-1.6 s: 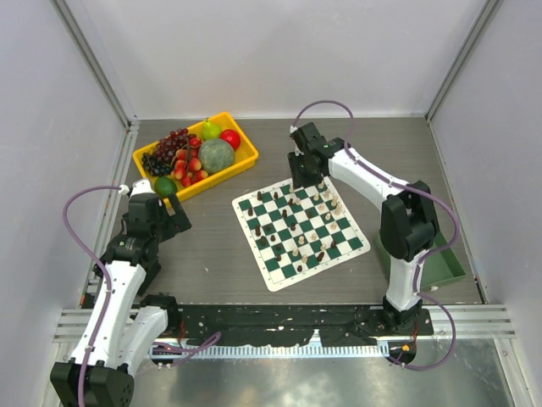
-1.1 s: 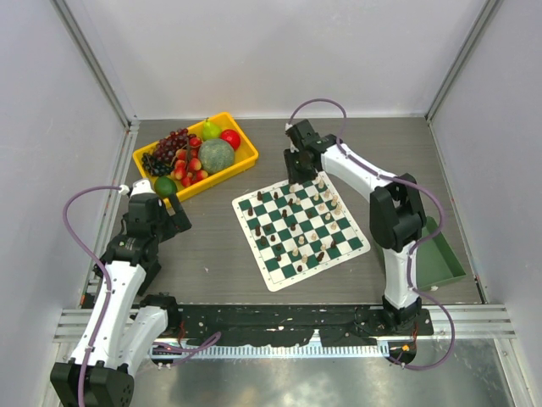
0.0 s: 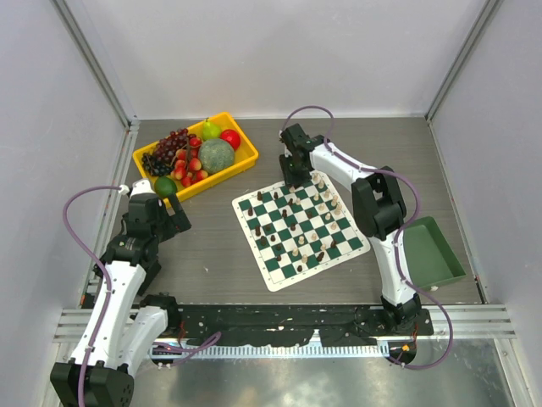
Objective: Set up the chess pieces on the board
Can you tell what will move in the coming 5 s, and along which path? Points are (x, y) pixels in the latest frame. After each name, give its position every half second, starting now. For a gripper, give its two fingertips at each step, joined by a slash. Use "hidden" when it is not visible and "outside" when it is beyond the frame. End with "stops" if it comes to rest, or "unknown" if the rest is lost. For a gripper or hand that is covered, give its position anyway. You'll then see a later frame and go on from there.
white pawn: (291, 188) (292, 188) (293, 188) (299, 185) (306, 181) (306, 181) (307, 181) (307, 181) (307, 181) (307, 181) hidden
robot's right gripper: (287, 189)/(294, 188) (287, 187)/(292, 186) (291, 187)/(293, 187) (298, 183)/(301, 183) (305, 180)/(307, 179) (306, 179)/(308, 178) (306, 178)/(308, 178) (305, 178)/(309, 178) (304, 179)/(310, 178) (304, 171)/(314, 170) (296, 191)/(304, 190)

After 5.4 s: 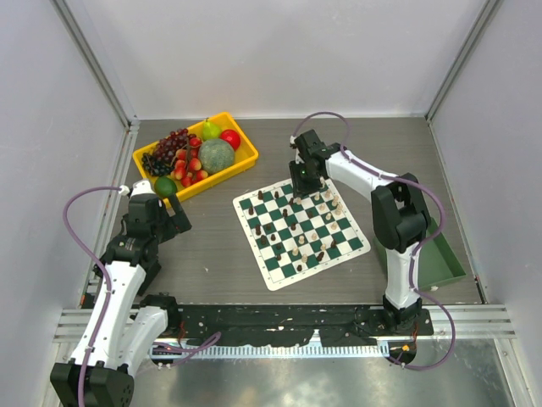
white pawn: (298, 201) (299, 200) (301, 198) (305, 195) (313, 190) stops
robot's right gripper: (295, 197)/(301, 196) (297, 200)/(302, 199) (298, 200)/(301, 200) (304, 194)/(307, 194) (313, 186)/(315, 186) (312, 186)/(315, 185) (312, 187)/(314, 186) (311, 188)/(314, 187) (311, 188)/(314, 188) (310, 190)/(315, 189) (307, 181)/(316, 180)

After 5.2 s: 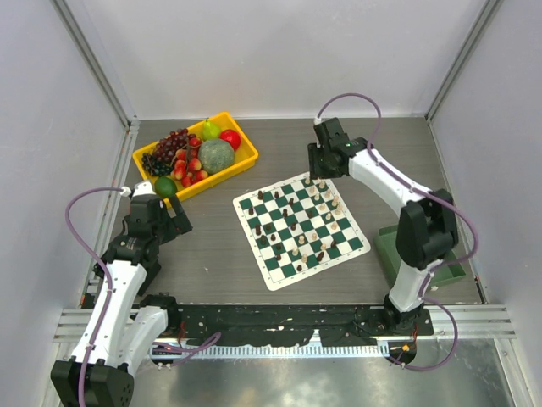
white chess piece: (305, 259) (305, 259) (305, 259) (305, 259) (305, 259) (305, 259) (305, 258) (305, 257) (321, 237) (343, 226) (348, 222)
robot's right gripper: (312, 178)/(324, 177) (326, 206)/(341, 206) (299, 229)/(313, 226) (301, 247)/(312, 244) (302, 255)/(312, 252) (302, 259)/(309, 256) (301, 257)/(307, 255) (302, 255)/(305, 254) (310, 234)/(313, 233) (347, 222)/(351, 222) (347, 219)/(350, 220)

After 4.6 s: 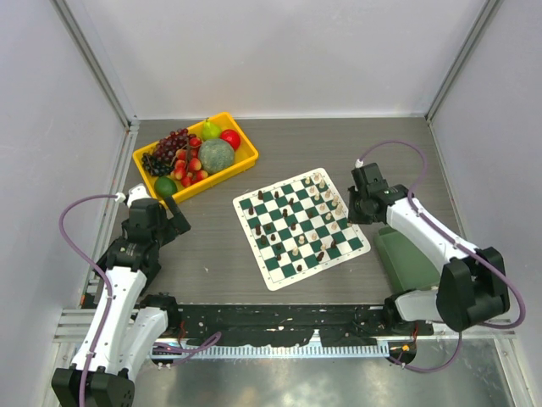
robot's right gripper: (350, 221)/(353, 221) (346, 219)/(350, 219) (346, 217)/(349, 217) (342, 217)/(350, 217) (342, 210)/(356, 211) (332, 233)/(342, 233) (330, 239)/(338, 239) (332, 241)/(337, 241) (337, 236)/(339, 236) (298, 239)/(300, 238) (275, 256)/(278, 255)

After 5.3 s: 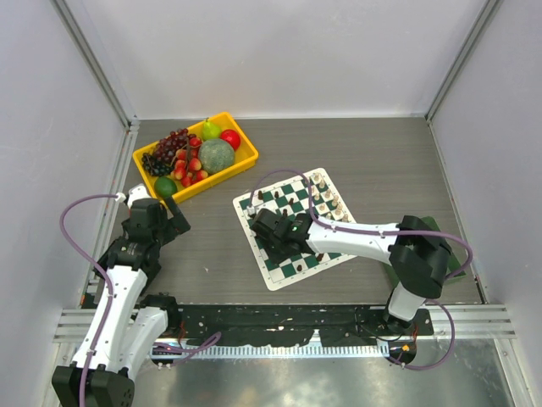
robot's right gripper: (272, 259)/(274, 258) (271, 261)/(273, 260) (269, 262)/(272, 260) (264, 257)/(274, 251) (294, 231)/(306, 227) (289, 246)/(300, 243) (290, 250)/(299, 248) (291, 251)/(300, 249) (292, 250)/(299, 248) (293, 249)/(298, 248) (300, 238)/(305, 237)

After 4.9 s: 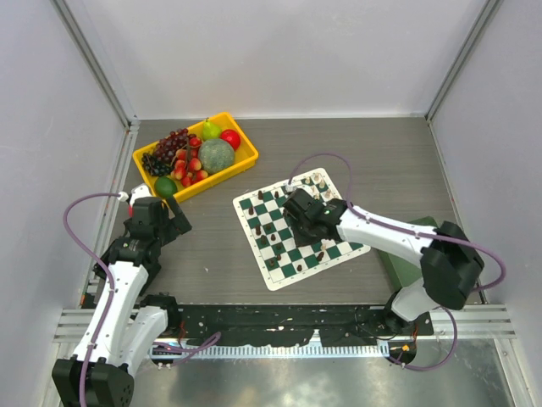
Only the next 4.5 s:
robot's right gripper: (298, 242)/(302, 241) (340, 231)/(345, 231) (354, 230)/(359, 231) (352, 229)/(357, 230) (350, 228)/(355, 228) (349, 229)/(355, 229) (346, 221)/(358, 222) (326, 214)/(338, 214) (299, 232)/(310, 230) (297, 237)/(306, 235)

